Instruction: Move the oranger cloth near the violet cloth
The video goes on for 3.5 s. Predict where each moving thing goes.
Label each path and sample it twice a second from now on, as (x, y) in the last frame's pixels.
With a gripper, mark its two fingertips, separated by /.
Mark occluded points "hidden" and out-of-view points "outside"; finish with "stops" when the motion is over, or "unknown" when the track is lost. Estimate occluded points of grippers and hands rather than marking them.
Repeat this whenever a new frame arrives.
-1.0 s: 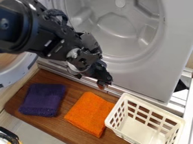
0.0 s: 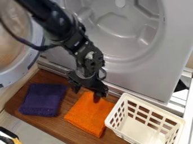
orange cloth: (90, 114) (90, 114) (90, 113) (89, 112) (83, 108) (78, 102) (74, 98) (70, 95)
violet cloth: (43, 100) (43, 100) (43, 100) (43, 100) (43, 100) (41, 99) (38, 97) (34, 95)
black robot gripper: (76, 93)/(96, 102) (81, 104)/(100, 113) (82, 111)/(101, 120) (81, 110)/(99, 118) (74, 107)/(93, 113) (70, 100)/(88, 103) (67, 94)/(85, 97) (63, 89)/(82, 91)

